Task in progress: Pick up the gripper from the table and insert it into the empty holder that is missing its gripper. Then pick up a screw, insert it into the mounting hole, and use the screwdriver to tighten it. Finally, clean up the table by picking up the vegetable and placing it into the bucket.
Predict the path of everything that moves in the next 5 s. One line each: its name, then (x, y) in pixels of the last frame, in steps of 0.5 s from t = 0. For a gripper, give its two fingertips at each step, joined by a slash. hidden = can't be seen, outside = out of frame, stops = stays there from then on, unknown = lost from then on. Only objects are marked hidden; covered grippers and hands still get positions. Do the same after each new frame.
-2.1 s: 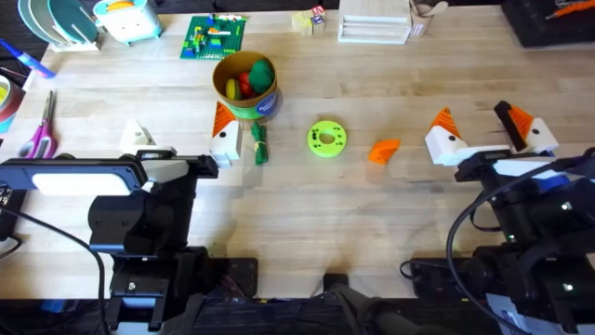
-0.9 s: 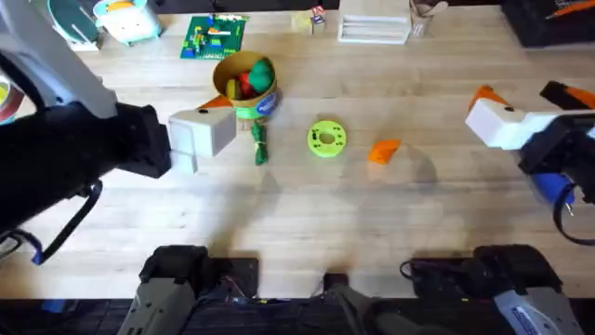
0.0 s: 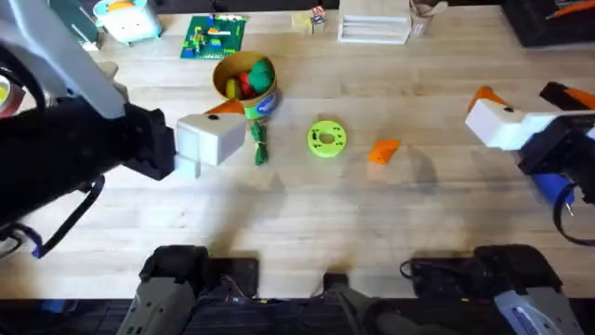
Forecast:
left gripper: (113, 62)/(238, 100) (151, 28)/(270, 79) (256, 79)/(331, 146) (275, 116)/(343, 184) (269, 128)/(337, 192) (271, 129)/(337, 194) (271, 129)/(337, 193) (271, 132)/(337, 191) stops
right gripper: (483, 87)/(544, 87) (483, 87)/(544, 87) (483, 87)/(544, 87) (483, 87)/(544, 87) (483, 87)/(544, 87) (483, 87)/(544, 87) (483, 87)/(544, 87) (458, 103)/(513, 99) (415, 131)/(462, 118) (384, 157)/(423, 118) (375, 159)/(407, 128)

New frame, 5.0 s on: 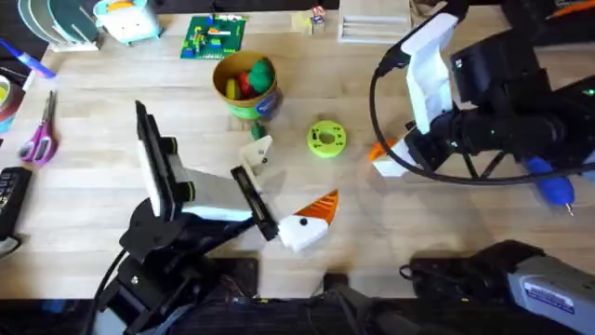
orange gripper finger: (383, 151) (383, 151) (385, 146) (390, 140) (390, 147) (390, 153) (390, 156) stops
right gripper: (375, 159)/(407, 128) (382, 153)/(398, 135) (391, 142)/(397, 135) (396, 137)/(401, 129) (390, 145)/(396, 136) (389, 151)/(397, 142) (389, 155)/(396, 145) (388, 160)/(399, 146) (386, 165)/(400, 147) (384, 164)/(393, 148) (387, 163)/(394, 151)

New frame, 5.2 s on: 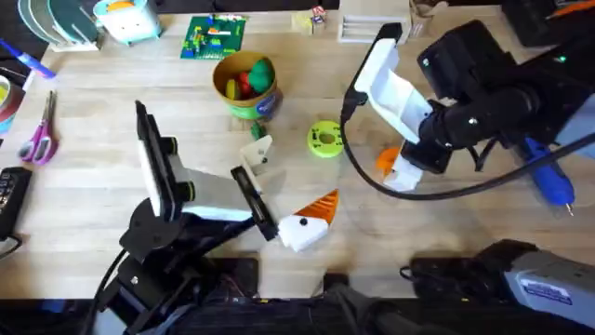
orange gripper finger: (389, 160) (392, 131) (395, 103) (345, 121) (304, 136) (295, 143) (292, 146) (286, 147) (278, 145) (273, 145) (267, 144)
left gripper: (271, 136)/(337, 189) (271, 136)/(337, 189) (271, 136)/(337, 189) (271, 136)/(337, 189) (271, 136)/(337, 189) (271, 136)/(337, 189) (269, 135)/(337, 187) (265, 133)/(334, 182) (259, 131)/(330, 174) (257, 130)/(329, 173) (255, 129)/(328, 172)
right gripper: (388, 163)/(394, 153) (392, 134)/(398, 124) (397, 104)/(403, 96) (350, 120)/(354, 115) (312, 129)/(316, 134) (303, 133)/(309, 141) (300, 136)/(305, 144) (294, 135)/(300, 144) (284, 132)/(291, 142) (275, 130)/(282, 142) (265, 129)/(273, 142)

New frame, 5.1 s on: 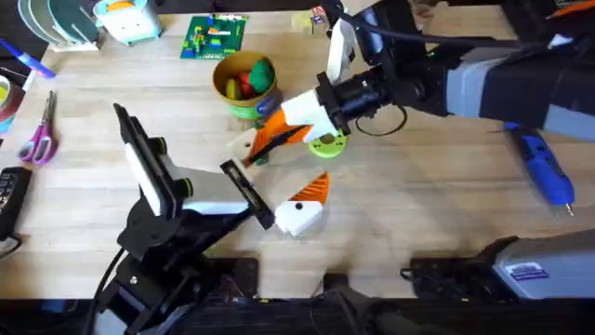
orange gripper finger: (266, 144) (264, 143) (266, 144) (274, 149) (282, 156) (286, 160) stops
left gripper: (255, 128)/(327, 171) (253, 128)/(325, 168) (256, 129)/(328, 172) (264, 133)/(334, 183) (291, 145)/(340, 198) (316, 155)/(343, 207) stops
right gripper: (263, 128)/(271, 142) (260, 128)/(270, 141) (261, 130)/(271, 143) (263, 135)/(275, 147) (266, 132)/(281, 142) (288, 118)/(308, 124) (326, 116)/(347, 111) (323, 136)/(337, 121) (310, 141)/(321, 124) (308, 140)/(317, 127) (308, 139)/(314, 132)

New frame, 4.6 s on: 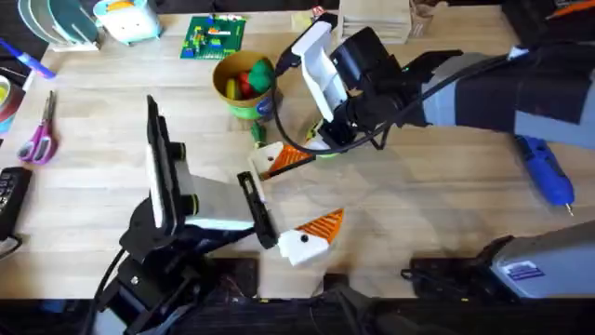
right gripper: (308, 140)/(316, 128) (309, 139)/(313, 133) (308, 136)/(313, 131) (313, 124)/(318, 119) (317, 96)/(321, 91) (286, 91)/(290, 86) (263, 130)/(267, 126) (262, 144)/(267, 140) (261, 147)/(266, 143) (266, 156)/(271, 153) (265, 158)/(271, 152)

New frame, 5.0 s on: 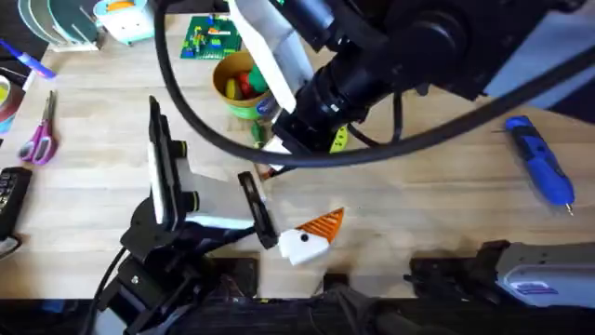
orange gripper finger: (286, 160) (286, 160) (286, 160) (300, 183) (299, 181) stops
small black screw: hidden (271, 158) (271, 158) (282, 183) (279, 180) stops
left gripper: (316, 155)/(344, 207) (316, 155)/(344, 207) (316, 155)/(344, 207) (328, 180)/(330, 181) (326, 173)/(328, 175) (325, 170)/(327, 172) stops
right gripper: (265, 158)/(271, 152) (291, 166)/(315, 136) (358, 173)/(390, 120) (388, 195)/(416, 136) (457, 114)/(480, 100) (513, 107)/(576, 105) (519, 129)/(571, 123) (518, 138)/(561, 133) (508, 142)/(548, 138) (504, 146)/(547, 142) (513, 145)/(546, 141)

